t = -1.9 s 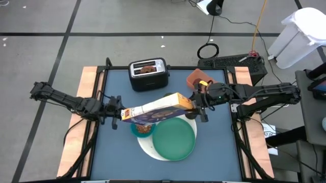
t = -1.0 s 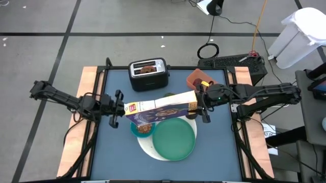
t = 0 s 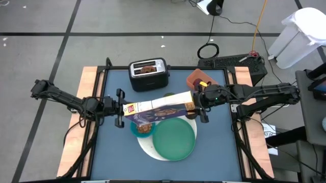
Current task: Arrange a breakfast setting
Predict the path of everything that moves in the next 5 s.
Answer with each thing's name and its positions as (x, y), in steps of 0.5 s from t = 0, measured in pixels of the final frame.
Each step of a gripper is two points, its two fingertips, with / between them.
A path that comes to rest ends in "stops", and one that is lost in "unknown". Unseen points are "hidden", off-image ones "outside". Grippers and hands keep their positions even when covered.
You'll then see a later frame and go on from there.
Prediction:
robot's left gripper: (137, 105)/(137, 105) (136, 104)/(136, 104) (135, 102)/(135, 102) (135, 102)/(135, 102) (135, 102)/(135, 102) (137, 104)/(137, 104) (137, 105)/(137, 105) (137, 106)/(137, 106) (137, 106)/(137, 106) (136, 105)/(136, 106) (132, 98)/(131, 104)
robot's right gripper: (186, 112)/(185, 105) (186, 111)/(185, 102) (186, 111)/(185, 101) (191, 101)/(191, 90) (183, 101)/(183, 89) (174, 106)/(173, 94) (170, 111)/(168, 99) (170, 112)/(169, 102) (170, 109)/(170, 105) (170, 108)/(170, 106) (172, 106)/(172, 105)

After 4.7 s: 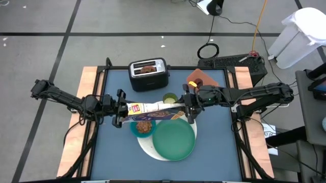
purple cereal box: (155, 111) (157, 108) (162, 103) (183, 94) (192, 90) (190, 91) (188, 92) (186, 91) (184, 90) (184, 89) (179, 92)
robot's left gripper: (136, 103)/(136, 107) (126, 94)/(126, 100) (114, 88)/(114, 94) (123, 94)/(123, 99) (132, 98)/(132, 104) (146, 97)/(146, 106) (161, 94)/(163, 103) (162, 95)/(164, 105) (163, 93)/(165, 103) (164, 97)/(166, 106) (164, 96)/(165, 106)
robot's right gripper: (171, 107)/(171, 105) (174, 104)/(174, 103) (185, 98)/(185, 98) (208, 93)/(208, 93) (211, 94)/(211, 94) (210, 95)/(210, 95) (209, 95)/(209, 95) (206, 94)/(206, 94) (205, 94)/(205, 94) (208, 94)/(208, 94) (204, 97)/(204, 97)

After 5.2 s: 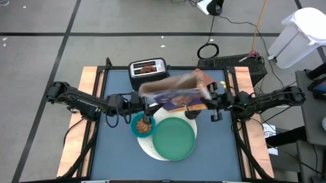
purple cereal box: (177, 94) (173, 96) (171, 96) (169, 93) (161, 86) (136, 69) (113, 57) (112, 62) (112, 71) (114, 75) (114, 75)
robot's left gripper: (163, 94)/(164, 104) (162, 93)/(164, 102) (163, 96)/(163, 99) (162, 94)/(162, 97) (153, 87)/(153, 91) (125, 68)/(127, 71) (107, 60)/(110, 62) (107, 66)/(110, 67) (110, 73)/(113, 74) (112, 76)/(114, 77) (112, 77)/(114, 77)
robot's right gripper: (199, 99)/(199, 99) (195, 100)/(195, 100) (195, 101)/(195, 100) (195, 103)/(195, 97) (198, 99)/(198, 89) stops

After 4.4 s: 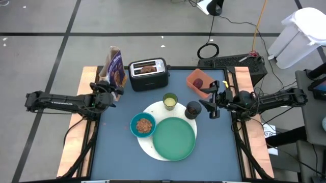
robot's left gripper: (111, 76)/(114, 77) (112, 77)/(114, 77) (111, 77)/(116, 78) (109, 76)/(118, 78) (107, 73)/(116, 74) (104, 67)/(113, 68) (101, 65)/(110, 67) (98, 60)/(108, 62) (108, 55)/(119, 60) (129, 50)/(140, 59) (148, 54)/(153, 64)

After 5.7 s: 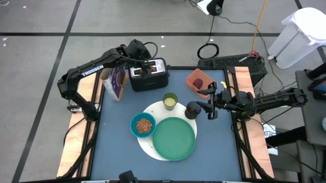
brown bagel half: (148, 72) (148, 72) (148, 72) (148, 72) (148, 72) (148, 71) (149, 71) (149, 71) (153, 66) (159, 85) (167, 111)
robot's left gripper: (147, 59)/(151, 67) (144, 62)/(148, 70) (144, 63)/(148, 71) (146, 65)/(148, 70) (146, 67)/(148, 69) (146, 66)/(148, 69) (147, 67)/(147, 69) (147, 67)/(147, 67) (151, 60)/(151, 61) (160, 72)/(161, 73) (164, 104)/(164, 105)

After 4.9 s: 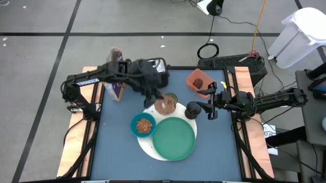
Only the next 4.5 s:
brown bagel half: (165, 105) (173, 131) (175, 137) (175, 137) (176, 142) (176, 141) (176, 142) (178, 143) stops
robot's left gripper: (163, 97)/(163, 98) (172, 125)/(172, 126) (171, 130)/(172, 130) (171, 131)/(172, 131) (173, 136)/(173, 136) (173, 136)/(173, 136) (172, 135)/(173, 136) (172, 134)/(174, 137) stops

